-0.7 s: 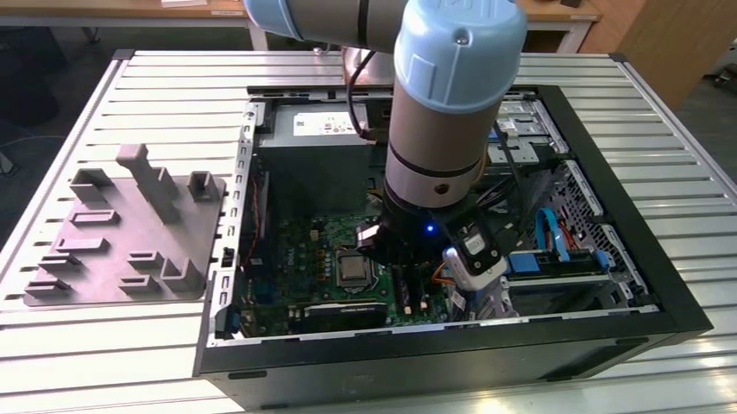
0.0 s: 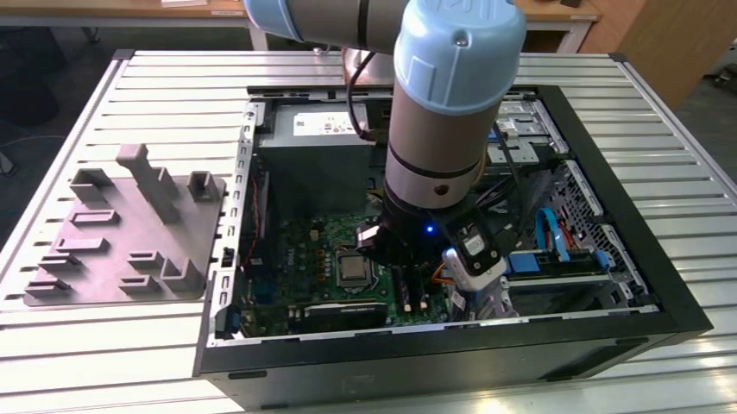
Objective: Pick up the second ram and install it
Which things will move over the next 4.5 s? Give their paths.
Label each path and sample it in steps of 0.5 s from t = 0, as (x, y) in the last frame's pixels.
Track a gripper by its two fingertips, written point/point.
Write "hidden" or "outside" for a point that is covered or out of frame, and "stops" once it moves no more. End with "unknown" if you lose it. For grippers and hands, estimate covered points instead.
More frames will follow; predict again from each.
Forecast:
gripper: (410, 281)/(410, 281) (410, 281)/(410, 281) (410, 281)/(410, 281) (411, 276)/(411, 276) (413, 269)/(413, 269) (413, 268)/(413, 268) (412, 263)/(412, 263) (411, 256)/(411, 256) (410, 251)/(410, 251) (410, 249)/(410, 249)

